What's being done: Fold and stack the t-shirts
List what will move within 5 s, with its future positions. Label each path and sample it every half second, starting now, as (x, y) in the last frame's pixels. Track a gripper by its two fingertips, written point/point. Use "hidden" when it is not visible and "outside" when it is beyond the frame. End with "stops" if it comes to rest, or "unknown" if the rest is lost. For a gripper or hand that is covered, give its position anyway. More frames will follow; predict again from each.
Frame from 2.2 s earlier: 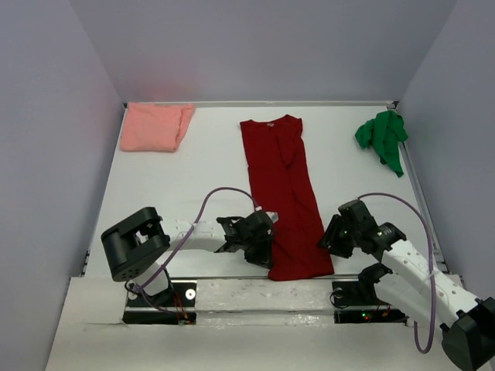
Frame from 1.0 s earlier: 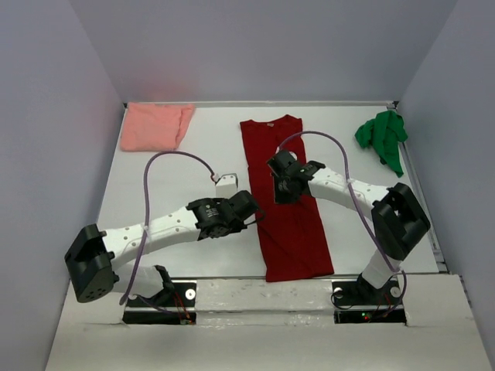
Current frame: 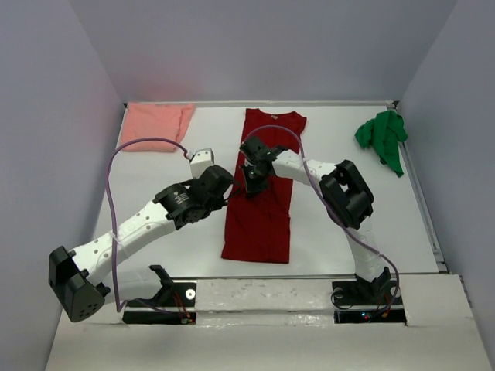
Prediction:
dark red t-shirt: (265, 188) (265, 186) (265, 185) (265, 185) (265, 185) (265, 185) (265, 185) (266, 187) (268, 195) (270, 199) (270, 186)
robot's left gripper: (217, 197)/(217, 197) (218, 207)/(218, 207) (214, 232)/(226, 230) (222, 240)/(233, 237) (216, 242)/(228, 240) (218, 242)/(227, 240) (224, 242)/(224, 242) (227, 245)/(227, 245) (232, 257)/(232, 257) (237, 265)/(237, 265) (245, 233)/(245, 233)
robot's right gripper: (249, 196)/(249, 196) (259, 193)/(262, 192) (277, 255)/(292, 253) (278, 259)/(294, 259) (277, 257)/(293, 258) (271, 253)/(285, 254) (269, 252)/(278, 253) (280, 256)/(280, 256) (289, 267)/(289, 267) (292, 275)/(292, 275) (297, 244)/(297, 244)

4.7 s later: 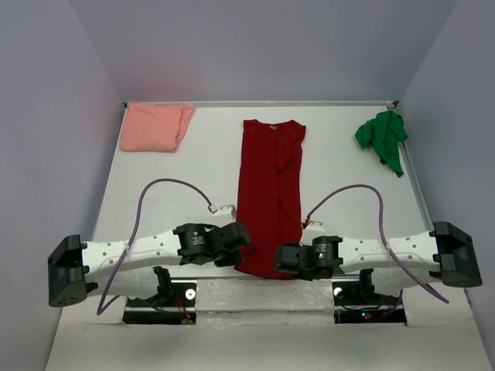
dark red t-shirt: (270, 199) (271, 178) (270, 170) (270, 168) (270, 168) (273, 165) stops
robot's left gripper: (239, 259)/(239, 259) (240, 216)/(240, 216) (239, 175)/(239, 175) (239, 166)/(239, 166) (241, 166)/(241, 166) (252, 161)/(252, 161) (250, 154)/(257, 155) (224, 153)/(246, 153) (241, 155)/(241, 155) (250, 155)/(250, 155) (244, 149)/(244, 149)
robot's right gripper: (296, 271)/(296, 271) (298, 223)/(298, 223) (294, 181)/(294, 181) (294, 180)/(294, 180) (293, 177)/(293, 177) (297, 173)/(297, 173) (292, 165)/(300, 164) (289, 147)/(303, 145) (297, 158)/(297, 158) (291, 153)/(291, 153) (294, 154)/(294, 154)

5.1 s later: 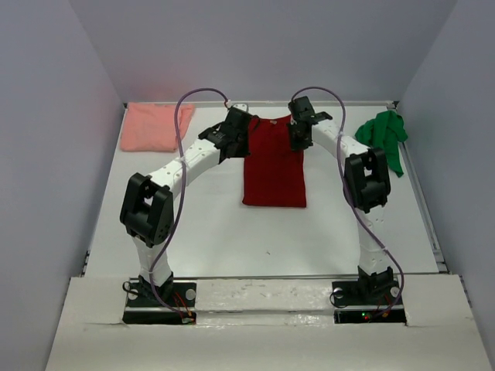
robot's left gripper: (242, 152)/(242, 152) (243, 169)/(245, 169) (227, 191)/(244, 190) (238, 191)/(253, 190) (239, 176)/(239, 176) (246, 152)/(246, 152) (251, 160)/(251, 160) (249, 149)/(249, 149) (262, 168)/(262, 168) (264, 168)/(264, 168) (260, 177)/(260, 177)
robot's right gripper: (296, 149)/(296, 149) (298, 161)/(316, 160) (291, 196)/(306, 198) (295, 199)/(310, 202) (309, 174)/(309, 174) (287, 155)/(287, 155) (284, 156)/(284, 156) (282, 167)/(282, 167) (282, 167)/(282, 167) (283, 167)/(283, 167) (285, 173)/(285, 173)

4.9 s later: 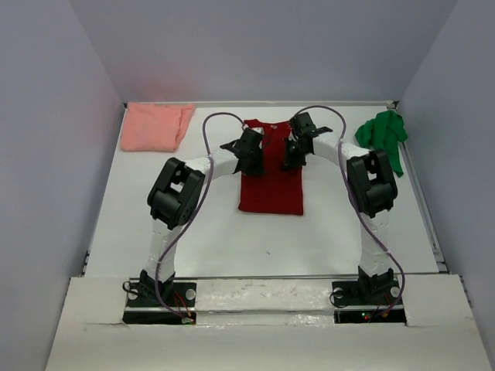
dark red t-shirt: (271, 169) (279, 185) (281, 189) (280, 187) stops
robot's left gripper: (261, 174)/(261, 174) (261, 193)/(261, 193) (268, 210)/(268, 210) (277, 219)/(277, 219) (283, 221)/(283, 221) (274, 215)/(274, 215) (258, 207)/(275, 208) (243, 222)/(262, 220) (243, 229)/(260, 227) stops
robot's right gripper: (284, 170)/(284, 170) (292, 187)/(292, 187) (294, 190)/(294, 190) (291, 187)/(291, 187) (289, 184)/(289, 184) (291, 190)/(291, 190) (291, 189)/(310, 188) (292, 212)/(307, 215) (294, 221)/(308, 228) (302, 219)/(317, 228) (306, 224)/(323, 234)

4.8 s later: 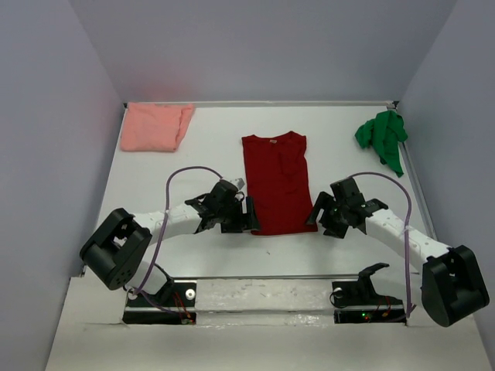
dark red t-shirt: (278, 185) (278, 185) (278, 185) (278, 185) (278, 185) (278, 185) (278, 185) (278, 190) (278, 197) (275, 211) (273, 215)
robot's left gripper: (242, 230)/(260, 228) (243, 229)/(261, 227) (252, 228)/(253, 228) (253, 228)/(253, 228) (242, 228)/(257, 226) (252, 225)/(268, 222) (256, 227)/(269, 225) (259, 230)/(259, 230) (255, 235)/(255, 235) (256, 257)/(256, 257) (248, 257)/(248, 257)
robot's right gripper: (306, 223)/(322, 232) (300, 219)/(315, 228) (299, 217)/(312, 226) (300, 218)/(313, 228) (300, 221)/(313, 230) (302, 222)/(314, 231) (302, 222)/(315, 231) (309, 228)/(310, 228) (306, 238)/(306, 238) (302, 260)/(302, 260) (301, 257)/(301, 257)

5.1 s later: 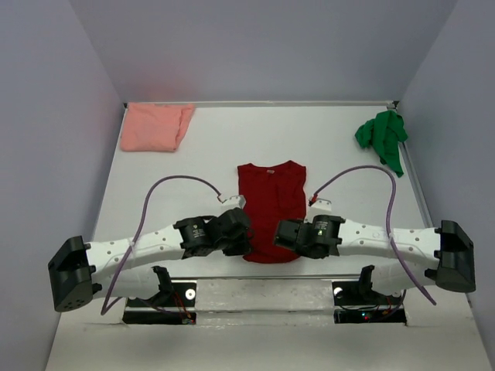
dark red t-shirt: (272, 212) (272, 189) (265, 171) (266, 172) (266, 174) (266, 181) (265, 197) (267, 199) (267, 189) (265, 183) (265, 182)
robot's left gripper: (251, 248)/(251, 248) (247, 188)/(247, 188) (242, 156)/(242, 156) (240, 157)/(240, 157) (243, 153)/(243, 153) (249, 200)/(249, 200) (237, 218)/(237, 218) (238, 221)/(238, 221) (241, 171)/(244, 170) (231, 169)/(245, 168) (227, 168)/(241, 167)
robot's right gripper: (302, 245)/(302, 245) (305, 182)/(305, 182) (291, 149)/(291, 149) (290, 153)/(290, 153) (292, 150)/(292, 150) (309, 188)/(309, 188) (291, 235)/(291, 235) (296, 227)/(296, 227) (296, 170)/(296, 170) (286, 165)/(299, 163) (280, 142)/(298, 137)

